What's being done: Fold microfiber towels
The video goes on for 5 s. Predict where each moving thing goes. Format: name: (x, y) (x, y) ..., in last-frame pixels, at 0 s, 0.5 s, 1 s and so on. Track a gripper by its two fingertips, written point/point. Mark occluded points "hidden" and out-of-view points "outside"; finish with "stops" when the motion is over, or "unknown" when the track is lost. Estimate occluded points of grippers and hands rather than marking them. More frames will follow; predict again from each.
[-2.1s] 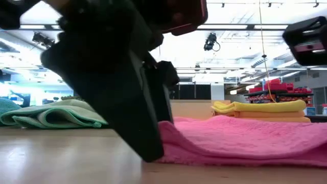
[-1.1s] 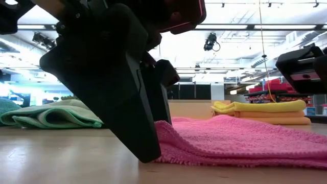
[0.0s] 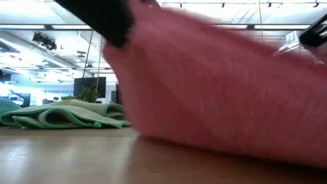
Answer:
pink microfiber towel: (230, 89) (225, 100) (222, 102) (220, 105) (220, 106) (218, 104) (212, 89) (207, 74) (196, 98) (184, 122) (184, 124)
robot's left gripper: (121, 44)/(119, 43) (129, 31)/(127, 28) (130, 43)/(129, 42) (126, 52)/(123, 49) (132, 53)/(131, 52) (134, 53)/(133, 52) (94, 31)/(88, 25) (136, 3)/(136, 2) (155, 98)/(155, 97) (149, 104)/(148, 103) (142, 83)/(141, 82)
robot's right gripper: outside outside outside outside outside outside outside (273, 25)/(273, 25) (242, 107)/(242, 107) (225, 106)/(223, 106) (220, 58)/(218, 65)

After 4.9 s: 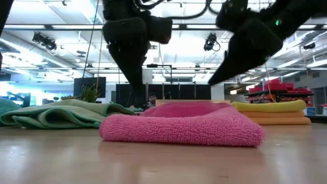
pink microfiber towel: (184, 124) (184, 124) (186, 125) (205, 128) (212, 128) (206, 132) (196, 138) (204, 141) (226, 143) (230, 143) (230, 146)
robot's left gripper: (139, 91)/(139, 91) (159, 85)/(156, 85) (143, 122)/(142, 122) (232, 90)/(232, 89) (177, 109)/(176, 109) (161, 141)/(161, 142) (188, 61)/(188, 60) (157, 117)/(156, 117) (158, 124)/(158, 123) (201, 120)/(201, 120) (216, 94)/(215, 93)
robot's right gripper: (213, 77)/(213, 79) (225, 92)/(224, 92) (230, 138)/(230, 138) (280, 105)/(280, 105) (240, 84)/(240, 84) (254, 136)/(254, 136) (301, 23)/(301, 23) (275, 151)/(275, 151) (309, 87)/(309, 87) (294, 81)/(294, 81) (276, 133)/(276, 133)

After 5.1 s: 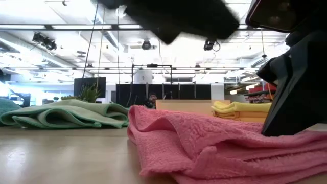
pink microfiber towel: (230, 147) (210, 144) (203, 143) (202, 143) (204, 146) (219, 145) (220, 145) (220, 145) (220, 145) (220, 145) (217, 145)
robot's left gripper: (232, 38)/(232, 37) (194, 151)/(193, 152) (198, 95)/(198, 95) (148, 111)/(147, 111) (143, 135)/(143, 135) (149, 107)/(148, 107) (147, 101)/(145, 100) (185, 88)/(185, 85) (184, 119)/(181, 108) (181, 133)/(178, 123) (173, 133)/(171, 128)
robot's right gripper: (276, 134)/(276, 134) (235, 131)/(235, 131) (233, 65)/(233, 65) (202, 91)/(202, 91) (235, 155)/(235, 155) (260, 87)/(260, 87) (268, 97)/(268, 97) (279, 74)/(276, 85) (275, 99)/(276, 119) (279, 121)/(282, 140) (294, 124)/(295, 145)

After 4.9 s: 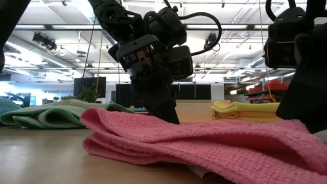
pink microfiber towel: (217, 145) (215, 147) (217, 144) (254, 101) (282, 50) (270, 46) (252, 68) (242, 80) (226, 82) (229, 83) (224, 77)
robot's left gripper: (174, 133)/(171, 127) (171, 132)/(171, 131) (171, 126)/(170, 125) (205, 43)/(205, 42) outside (220, 31)/(220, 31) (218, 54)/(219, 54) (217, 63)/(217, 64) (211, 60)/(211, 60) (216, 60)/(216, 61) (209, 56)/(209, 56)
robot's right gripper: (292, 120)/(293, 142) (294, 132)/(293, 142) (298, 125)/(298, 125) outside outside (278, 25)/(278, 25) (276, 47)/(276, 47) (265, 63)/(265, 63) (245, 74)/(245, 74) (249, 73)/(249, 73) (235, 64)/(235, 64)

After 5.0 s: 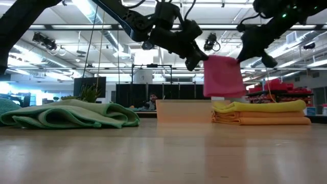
pink microfiber towel: (224, 77) (230, 86) (243, 90) (251, 94) (256, 97) (261, 97) (263, 98) (263, 98) stops
robot's left gripper: (209, 56)/(209, 56) (221, 72)/(222, 72) (230, 84)/(230, 84) (240, 90)/(241, 90) (238, 95)/(239, 95) (234, 74)/(241, 74) (227, 86)/(227, 86) (226, 100)/(227, 100) (220, 106)/(220, 106) (224, 89)/(225, 89) (219, 99)/(226, 93)
robot's right gripper: (235, 64)/(235, 64) (259, 82)/(259, 82) (274, 86)/(274, 85) (289, 92)/(289, 92) (291, 93)/(289, 92) (302, 86)/(291, 85) (256, 68)/(255, 69) (249, 90)/(249, 90) (254, 97)/(254, 97) (253, 96)/(253, 96) (254, 76)/(254, 76)

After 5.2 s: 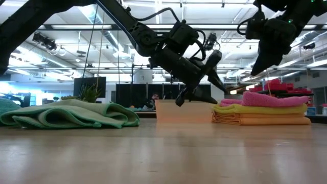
robot's left gripper: (219, 102)/(230, 91) (222, 107)/(235, 93) (221, 104)/(232, 91) (220, 107)/(232, 95) (225, 114)/(237, 103) (229, 107)/(236, 100) (229, 97)/(230, 96) (225, 98)/(230, 95) (225, 87)/(234, 81) (237, 87)/(244, 86) (239, 98)/(245, 97)
robot's right gripper: (254, 75)/(254, 75) (254, 75)/(254, 76) (255, 76)/(255, 76) (255, 76)/(255, 76) (255, 76)/(255, 76) (255, 76)/(255, 76) (255, 76)/(255, 76) (274, 88)/(274, 88) (287, 92)/(287, 92) (290, 99)/(290, 99) (290, 102)/(290, 102)

